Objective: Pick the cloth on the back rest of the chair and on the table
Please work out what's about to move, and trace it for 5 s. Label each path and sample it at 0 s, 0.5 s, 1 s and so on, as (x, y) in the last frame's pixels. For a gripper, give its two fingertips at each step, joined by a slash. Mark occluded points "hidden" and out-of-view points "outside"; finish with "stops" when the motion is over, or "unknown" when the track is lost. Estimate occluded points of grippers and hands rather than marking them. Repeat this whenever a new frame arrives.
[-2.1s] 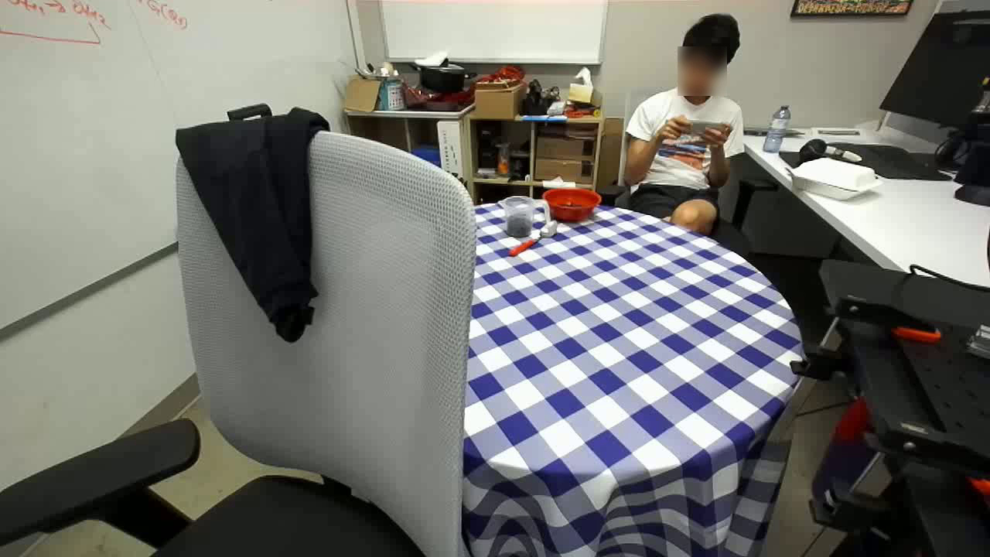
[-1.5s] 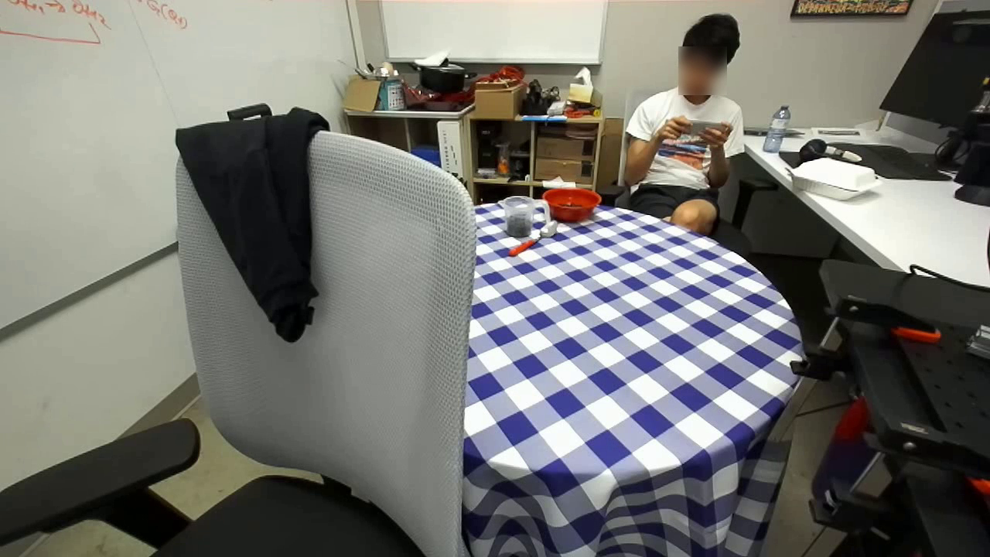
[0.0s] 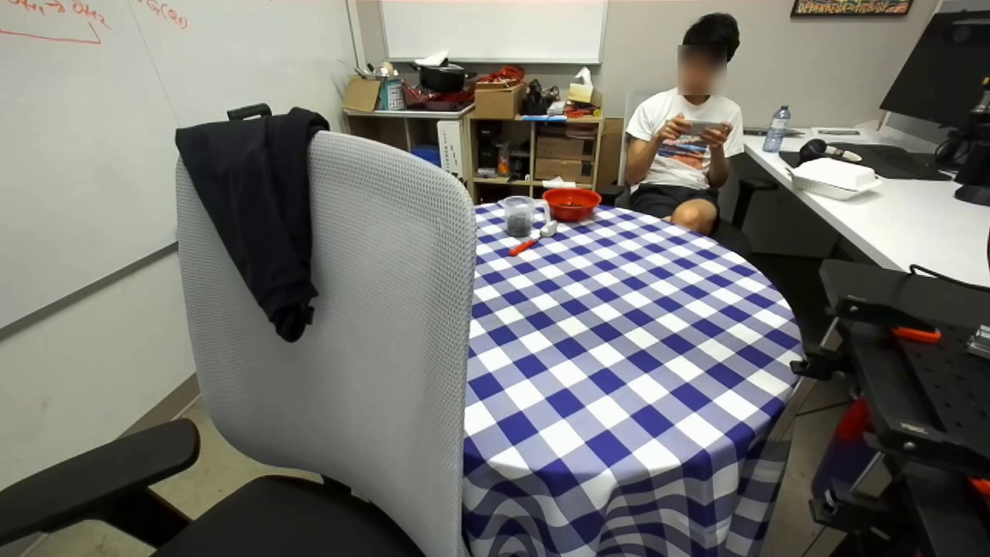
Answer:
black cloth garment: (263, 210) (263, 210) (263, 210) (263, 210) (263, 210) (263, 210) (263, 210) (263, 208) (271, 172) (304, 106) (391, 101)
gripper: outside outside (437, 8)/outside (405, 29)/outside (378, 88)/(293, 49) (366, 119)/(290, 86) (333, 127)/(283, 105) (305, 120)/(299, 118) (284, 59)/(282, 57) outside outside

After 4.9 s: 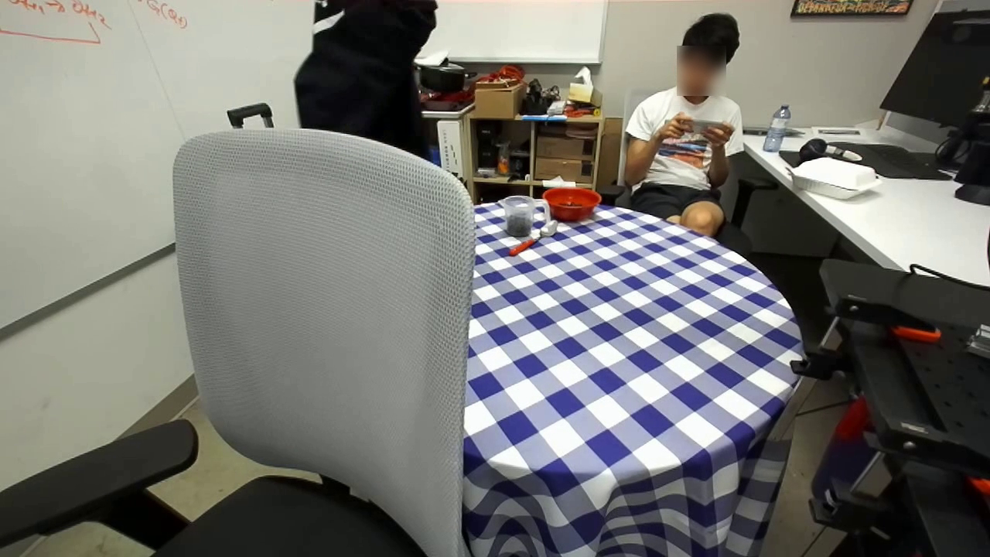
black cloth garment: (364, 96) (468, 116) (557, 118) (662, 121) (618, 175) (574, 228) (547, 271) (544, 300) (542, 328) stops
gripper: outside outside outside outside outside outside (466, 77)/(464, 76) (434, 175)/(430, 174) (432, 165)/(400, 159) (488, 172)/(432, 176) (543, 141)/(487, 153)

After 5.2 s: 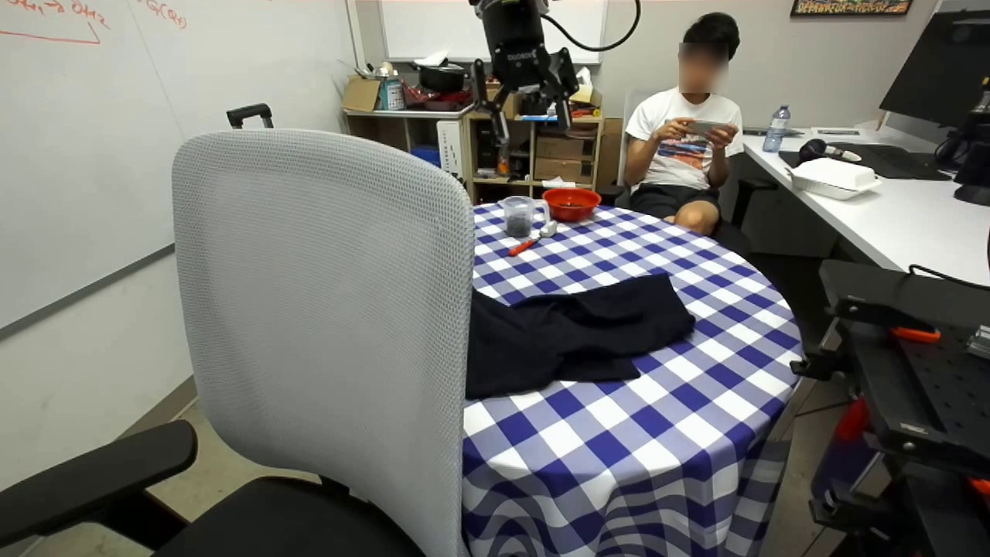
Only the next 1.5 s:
gripper: (565, 132)/(511, 144) (656, 137)/(619, 161) (698, 94)/(660, 107) (714, 68)/(689, 61)

